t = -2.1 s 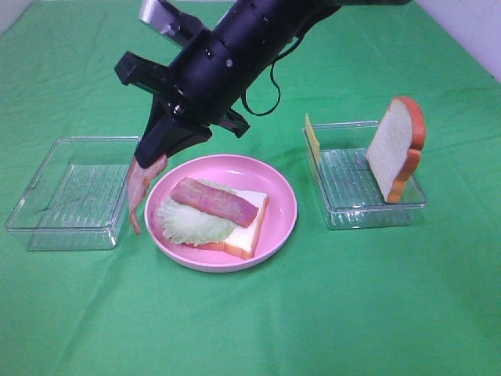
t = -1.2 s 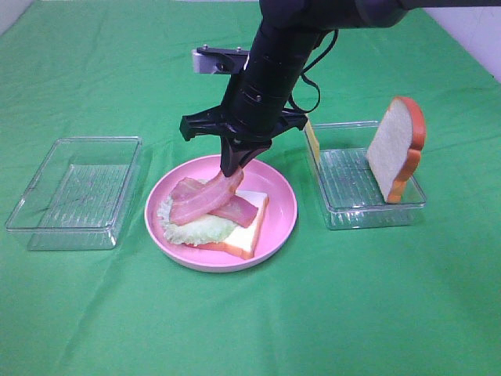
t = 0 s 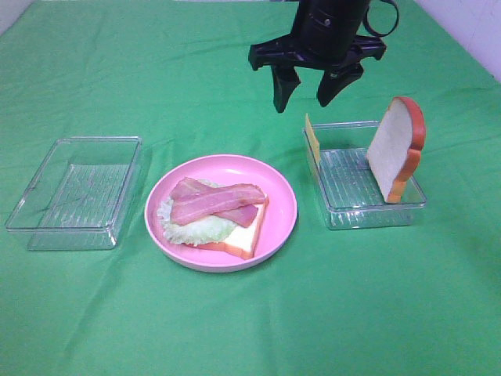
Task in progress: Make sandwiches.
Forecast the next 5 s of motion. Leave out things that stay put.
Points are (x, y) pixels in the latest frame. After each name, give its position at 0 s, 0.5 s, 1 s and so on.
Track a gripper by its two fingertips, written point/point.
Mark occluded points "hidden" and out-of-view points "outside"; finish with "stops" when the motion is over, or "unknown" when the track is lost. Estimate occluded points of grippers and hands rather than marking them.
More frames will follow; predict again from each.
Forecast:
yellow cheese slice: (312, 143) (312, 143) (313, 144) (314, 145) (297, 137) (275, 128) (237, 132) (192, 164) (188, 190) (204, 191) (213, 194)
black robot gripper: (279, 112)/(323, 106) (282, 124)/(322, 120) (294, 135)/(319, 132) (307, 145)/(315, 143) (293, 136)/(298, 135) (273, 122)/(278, 122) (237, 122)/(242, 122) (193, 153)/(197, 155) (194, 183)/(198, 184) (218, 184)/(223, 185) (231, 183)/(255, 179)

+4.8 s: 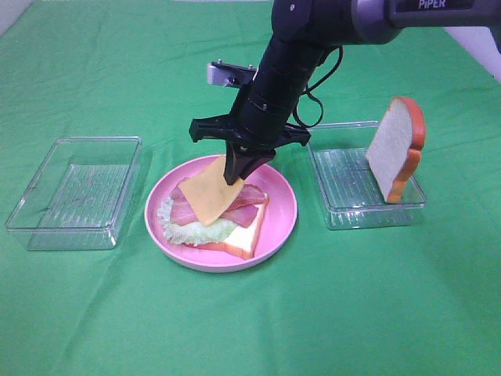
white bread slice: (395, 149) (395, 149) (395, 149) (395, 149) (395, 149) (395, 149) (392, 149) (388, 149) (358, 110) (291, 114) (205, 154)
black robot gripper: (229, 183)/(233, 183) (235, 178)/(286, 169) (261, 117)/(315, 101) (347, 82)/(412, 67) (367, 88)/(432, 77) (376, 121)/(437, 115) (383, 134)/(426, 130) (389, 141)/(412, 137) (366, 102)/(383, 103) (302, 108)/(319, 112) (217, 150)/(233, 158)

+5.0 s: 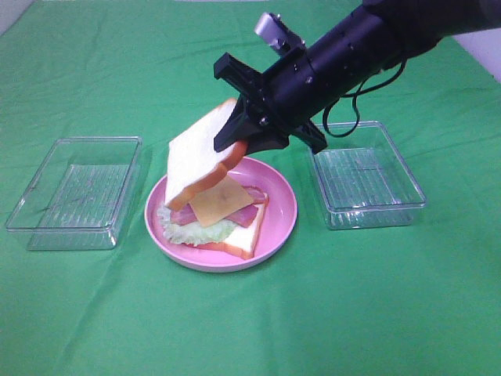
white bread slice: (205, 154) (196, 172) (202, 184) (209, 192) stops
black robot gripper: (217, 150)/(233, 158) (207, 168)/(222, 180) (210, 178)/(233, 194) (216, 187)/(258, 207) (249, 185)/(296, 195) (344, 150)/(397, 149) (444, 104)/(499, 102) outside outside outside outside

